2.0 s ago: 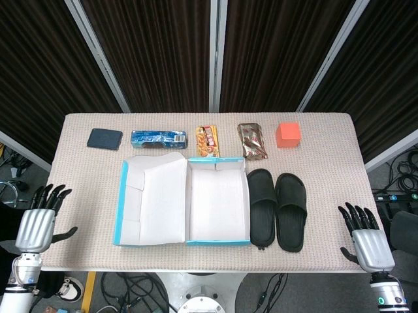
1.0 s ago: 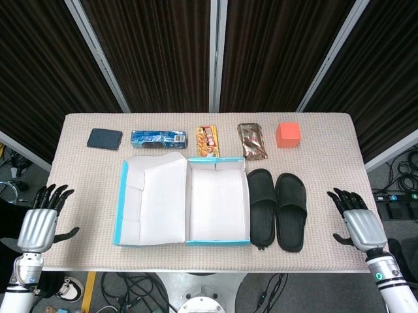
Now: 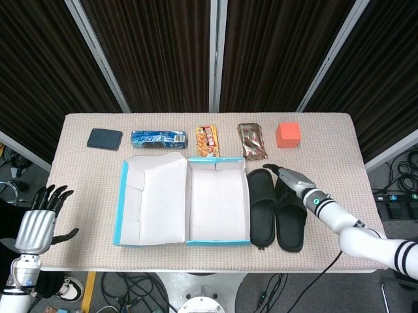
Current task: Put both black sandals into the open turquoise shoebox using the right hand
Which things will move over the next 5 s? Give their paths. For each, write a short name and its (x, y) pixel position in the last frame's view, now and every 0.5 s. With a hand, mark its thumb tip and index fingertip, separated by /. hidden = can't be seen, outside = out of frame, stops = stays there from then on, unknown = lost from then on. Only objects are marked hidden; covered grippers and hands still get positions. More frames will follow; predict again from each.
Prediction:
black sandal: (262, 208) (262, 208) (262, 208) (262, 208) (263, 208) (269, 200) (266, 188) (239, 182) (218, 185) (202, 191) (190, 196)
left robot hand: (78, 229)/(73, 190) (75, 229)/(69, 190) (79, 231)/(74, 192) (78, 231)/(73, 193) (79, 232)/(74, 194) (79, 233)/(74, 194) (79, 233)/(74, 194) (79, 232)/(73, 194) (76, 230)/(69, 192) (73, 228)/(65, 190) (72, 228)/(63, 190)
right robot hand: (278, 201)/(263, 166) (270, 202)/(261, 173) (268, 202)/(259, 177) (267, 201)/(259, 179) (269, 200)/(262, 178) (278, 192)/(269, 168) (278, 184)/(268, 154) (254, 180)/(246, 146) (232, 181)/(224, 148) (214, 185)/(204, 155) (202, 189)/(190, 162)

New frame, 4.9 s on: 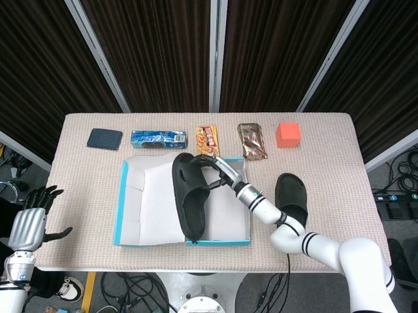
black sandal: (190, 196) (188, 197) (190, 198) (194, 201) stops
left robot hand: (72, 228)/(63, 190) (72, 228)/(63, 190) (71, 227)/(61, 189) (70, 227)/(61, 189) (71, 228)/(61, 190) (71, 228)/(62, 190) (72, 229)/(64, 191) (76, 230)/(70, 192) (79, 231)/(72, 193) stops
right robot hand: (202, 188)/(191, 162) (201, 190)/(188, 164) (202, 194)/(189, 168) (207, 197)/(193, 172) (209, 197)/(195, 172) (210, 196)/(195, 169) (224, 193)/(213, 164) (267, 188)/(259, 157) (303, 212)/(292, 177) (302, 211)/(292, 176) (298, 208)/(290, 179)

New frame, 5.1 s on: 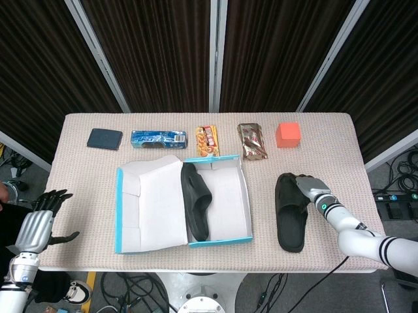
black sandal: (291, 212) (291, 212) (295, 211) (291, 197) (257, 189) (225, 193) (221, 195) (223, 198) (223, 198) stops
right robot hand: (297, 207)/(289, 180) (297, 205)/(288, 181) (300, 204)/(291, 179) (300, 192)/(289, 164) (269, 186)/(259, 155) (236, 188)/(227, 158) (231, 189)/(221, 161) (233, 191)/(222, 164) (235, 192)/(222, 165) (236, 193)/(223, 166) (234, 195)/(219, 164)

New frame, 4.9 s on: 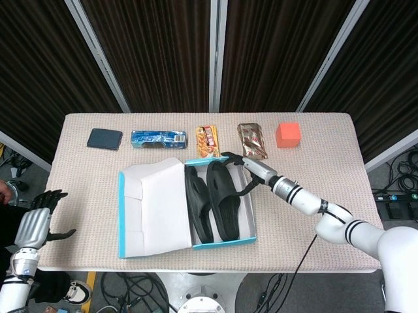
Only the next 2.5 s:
right robot hand: (236, 194)/(222, 164) (223, 198)/(204, 166) (220, 205)/(199, 184) (223, 208)/(202, 186) (228, 202)/(212, 170) (275, 203)/(265, 158)

